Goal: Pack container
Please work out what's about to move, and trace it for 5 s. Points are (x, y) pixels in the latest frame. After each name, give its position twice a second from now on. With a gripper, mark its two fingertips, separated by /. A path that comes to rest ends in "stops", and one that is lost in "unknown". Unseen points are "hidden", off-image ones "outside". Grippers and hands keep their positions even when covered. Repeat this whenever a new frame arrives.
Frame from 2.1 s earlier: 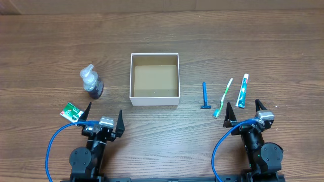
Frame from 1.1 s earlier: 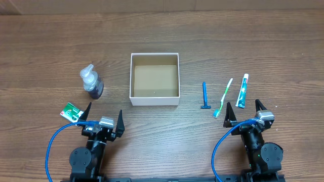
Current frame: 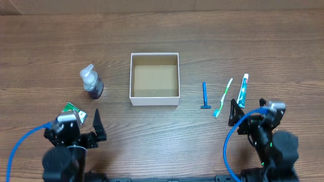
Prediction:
clear pump bottle with dark liquid: (92, 82) (92, 82) (92, 82) (92, 82) (92, 82) (93, 83) (94, 84) (103, 75) (133, 63) (163, 64) (169, 66)
robot's left gripper: (64, 115)/(97, 110) (74, 107)/(105, 104) (63, 85)/(92, 83) (74, 78)/(99, 80) (80, 78)/(103, 80) (86, 79)/(103, 81) (90, 81)/(100, 82) (94, 82)/(103, 83) (131, 45)/(142, 46) (159, 60)/(168, 60) (157, 64)/(180, 64)
robot's right gripper: (233, 100)/(260, 100) (227, 92)/(254, 95) (227, 93)/(253, 96) (225, 94)/(251, 97) stops

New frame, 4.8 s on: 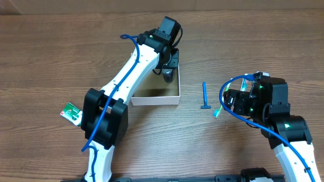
green and white soap packet: (73, 114) hidden hidden (73, 114) (75, 114) (95, 96) (127, 67) (144, 65) (148, 73) stops
robot's left gripper: (164, 63)/(173, 63) (143, 68)/(169, 68) (57, 99)/(80, 78) (63, 121)/(78, 100) (71, 120)/(82, 108) (74, 119)/(81, 112) (106, 56)/(116, 53) (139, 64)/(149, 63) (130, 64)/(153, 63) (81, 65)/(112, 60) (87, 84)/(118, 83)
robot's right gripper: (225, 95)/(251, 99) (225, 95)/(250, 99) (225, 95)/(250, 98) (225, 95)/(250, 99) (225, 95)/(250, 99) (225, 95)/(250, 99) (225, 95)/(250, 99) (225, 96)/(250, 99) (224, 96)/(250, 99) (226, 92)/(252, 95) (244, 84)/(270, 94)

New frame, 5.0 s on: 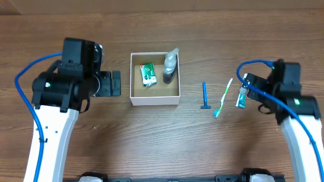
teal toothpaste tube: (242, 92) (242, 92) (242, 92) (243, 92) (244, 92) (242, 83) (241, 74) hidden (153, 95) stops
robot's left gripper: (87, 84)/(118, 83) (92, 91)/(121, 90) (92, 90)/(121, 90) (92, 90)/(121, 89) (92, 92)/(121, 91) (92, 91)/(121, 90) (55, 95)/(82, 83) (56, 97)/(82, 83) stops
robot's right gripper: (244, 84)/(270, 94) (238, 86)/(262, 94) (239, 88)/(261, 96) (237, 91)/(259, 98) (241, 92)/(251, 95) (246, 92)/(247, 93) (239, 71)/(239, 71) (169, 87)/(169, 87) (155, 92)/(161, 77) (200, 55)/(227, 47) (222, 86)/(243, 90)

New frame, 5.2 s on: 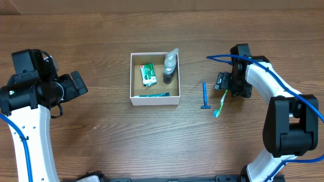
green and white toothbrush: (223, 99) (223, 99) (201, 88) (178, 76) (161, 72) (156, 84) (155, 87) stops
blue disposable razor: (205, 96) (205, 96) hidden hidden hidden (205, 96) (205, 96) (206, 96) (213, 95) (207, 91) (167, 67)
robot's right gripper: (220, 88)/(240, 94) (221, 94)/(235, 98) (229, 98)/(230, 98) (217, 67)/(217, 67) (155, 73)/(155, 73) (150, 83)/(164, 63) (209, 52)/(238, 48) (203, 91)/(225, 91) (212, 94)/(216, 93) (214, 86)/(215, 86) (163, 74)/(163, 74)

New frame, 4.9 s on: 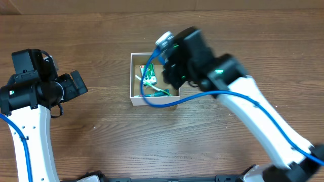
blue disposable razor: (167, 67) hidden (158, 90) stops
robot's left gripper: (57, 98)/(83, 84) (57, 98)/(83, 84) (58, 93)/(85, 81) (91, 82)/(117, 79) (79, 97)/(109, 96) (82, 132)/(112, 133) (82, 132)/(112, 133) (82, 132)/(112, 133) (82, 132)/(112, 133) (82, 132)/(112, 133) (88, 123)/(116, 126)
robot's right gripper: (167, 69)/(167, 69) (157, 92)/(166, 81) (209, 40)/(239, 38) (250, 49)/(276, 58) (242, 96)/(269, 104) (248, 115)/(276, 121) (246, 121)/(273, 127) (238, 106)/(268, 104) (230, 104)/(259, 99) stops

